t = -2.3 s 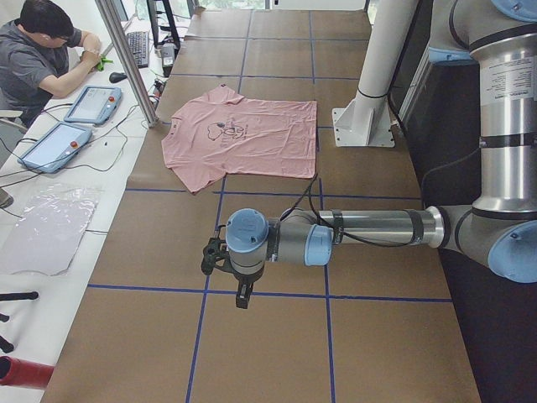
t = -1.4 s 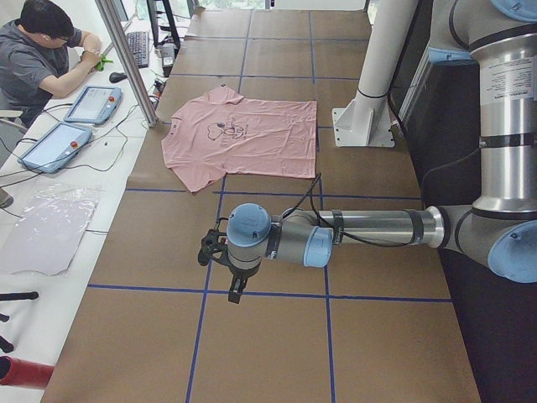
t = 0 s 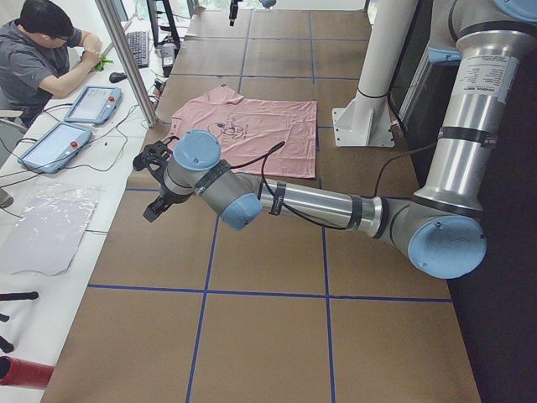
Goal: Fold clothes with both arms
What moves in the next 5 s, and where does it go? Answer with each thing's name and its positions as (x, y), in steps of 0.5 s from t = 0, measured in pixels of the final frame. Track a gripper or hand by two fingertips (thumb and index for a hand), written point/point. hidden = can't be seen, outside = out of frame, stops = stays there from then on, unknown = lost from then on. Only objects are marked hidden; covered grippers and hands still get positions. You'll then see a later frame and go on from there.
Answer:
robot's right gripper: (230, 34)/(230, 28) (223, 74)/(225, 67) (224, 85)/(226, 78) (225, 87)/(226, 82) (224, 88)/(225, 83) (223, 88)/(223, 84) (223, 86)/(223, 86) (220, 83)/(220, 83) (216, 96)/(216, 96) (215, 102)/(215, 101) (209, 101)/(212, 95)

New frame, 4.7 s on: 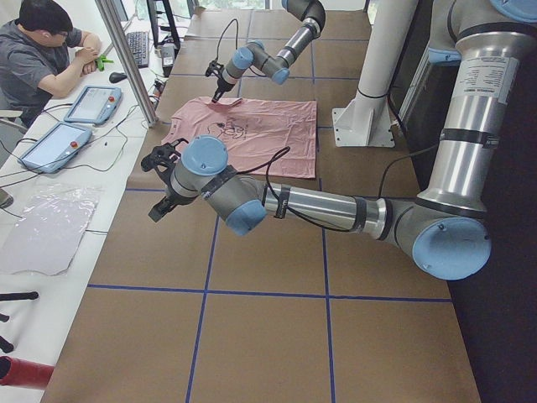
robot's left gripper: (159, 215)/(183, 195) (160, 211)/(184, 192) (179, 204)/(197, 186) (182, 193)/(189, 182) (189, 186)/(193, 177) (190, 191)/(193, 183) (193, 192)/(195, 185) (194, 193)/(196, 186) (193, 194)/(196, 187) (194, 191)/(194, 191) (194, 175)/(194, 175)
robot's right gripper: (214, 103)/(215, 101) (205, 97)/(210, 89) (204, 72)/(207, 62) (215, 52)/(216, 45) (218, 49)/(218, 43) stops

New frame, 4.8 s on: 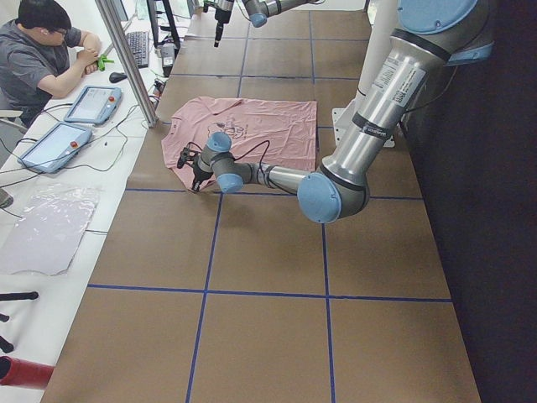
robot's left gripper: (194, 184)/(194, 184) (198, 156)/(198, 156) (205, 145)/(205, 145) (203, 145)/(205, 140) (217, 137)/(222, 123) (248, 137)/(254, 121) (285, 153)/(286, 138) (304, 170)/(304, 161) (310, 176)/(309, 168) (310, 179)/(310, 171) (311, 182)/(310, 173)
robot's right gripper: (217, 48)/(218, 42) (217, 48)/(218, 42) (217, 48)/(218, 42) (217, 49)/(218, 42) (229, 56)/(231, 52) (271, 77)/(274, 71) (305, 91)/(308, 85) (309, 92)/(312, 87) stops

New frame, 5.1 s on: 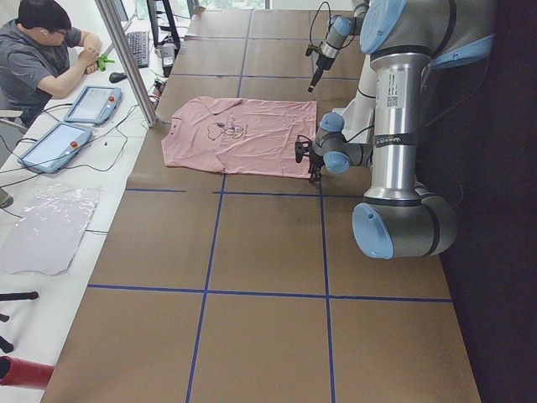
pink t-shirt: (240, 137) (240, 137) (240, 137) (240, 137) (240, 137) (240, 137) (240, 137) (240, 137) (241, 136) (245, 135) (254, 131)
robot's left gripper: (311, 182)/(310, 174) (312, 178)/(312, 177) (313, 176)/(312, 175) (312, 175)/(312, 175) (313, 175)/(313, 175) (313, 175)/(313, 175) (313, 175)/(313, 175) (313, 175)/(313, 175) (313, 173)/(313, 173) (316, 157)/(316, 156) (332, 111)/(332, 111)
robot's right gripper: (310, 92)/(313, 87) (310, 92)/(313, 87) (311, 94)/(314, 89) (314, 99)/(316, 95) (314, 103)/(317, 98) (315, 104)/(317, 99) (315, 105)/(317, 100) (315, 106)/(317, 102) (314, 104)/(315, 104) (312, 94)/(312, 94) (318, 57)/(318, 57)

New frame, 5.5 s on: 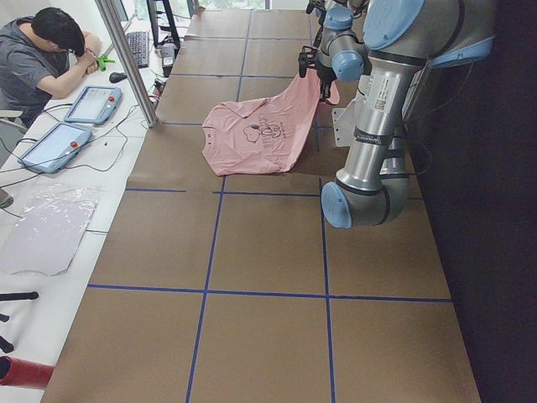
pink t-shirt: (263, 128) (256, 132) (250, 136) (248, 136) stops
robot's left gripper: (322, 101)/(322, 101) (286, 119)/(286, 118) (255, 133)/(255, 133) (223, 156)/(223, 156) (202, 175)/(207, 165) (217, 168)/(224, 153) (262, 165)/(264, 152) (277, 168)/(277, 157) (282, 170)/(282, 160) (285, 169)/(285, 162) (284, 171)/(284, 171)
robot's right gripper: (313, 54)/(313, 54) (282, 65)/(282, 65) (252, 73)/(252, 73) (227, 89)/(227, 89) (211, 94)/(214, 86) (216, 87)/(220, 77) (219, 83)/(223, 73) stops

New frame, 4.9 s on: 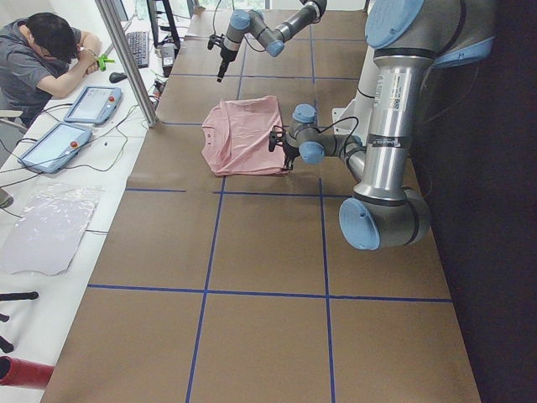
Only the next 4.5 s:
pink t-shirt: (245, 137) (234, 145) (223, 153) (214, 160) stops
hand on the left: (91, 53)/(95, 57) (96, 54)/(101, 58) (100, 56)/(107, 60) (104, 57)/(112, 60) stops
robot's left gripper: (285, 170)/(285, 170) (255, 183)/(255, 183) (194, 193)/(194, 192) (158, 193)/(158, 193) (160, 195)/(170, 184) (162, 194)/(175, 179) stops
robot's right gripper: (220, 82)/(224, 73) (221, 83)/(224, 73) (221, 83)/(225, 73) (221, 83)/(224, 73) (223, 91)/(228, 83) (227, 115)/(233, 108) (235, 129)/(241, 120) (241, 131)/(246, 123) (244, 133)/(247, 126) (245, 133)/(248, 128)

